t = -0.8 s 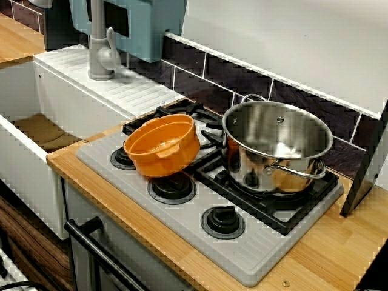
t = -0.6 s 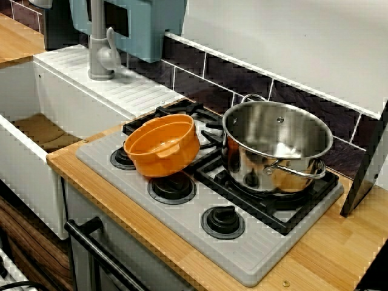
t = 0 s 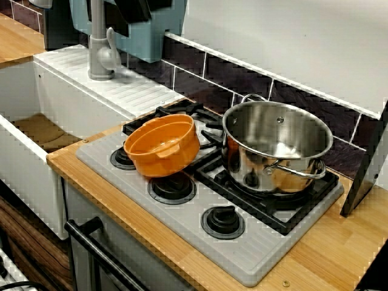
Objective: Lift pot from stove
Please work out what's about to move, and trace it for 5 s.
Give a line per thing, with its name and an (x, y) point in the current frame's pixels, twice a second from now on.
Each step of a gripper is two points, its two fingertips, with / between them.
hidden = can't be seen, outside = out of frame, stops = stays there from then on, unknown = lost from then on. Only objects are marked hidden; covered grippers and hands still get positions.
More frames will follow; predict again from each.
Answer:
orange pot: (162, 145) (162, 145) (162, 145) (162, 145) (162, 145) (162, 145) (162, 145) (163, 144) (168, 134) (157, 107) (152, 72)
black robot gripper: (139, 21)/(162, 8) (151, 67)/(173, 51) (153, 103)/(172, 82) (161, 118)/(179, 97) (174, 118)/(190, 99) (174, 130)/(192, 111) (174, 142)/(193, 122) (176, 144)/(192, 127) (180, 122)/(187, 114) (170, 96)/(176, 87) (163, 61)/(170, 53)

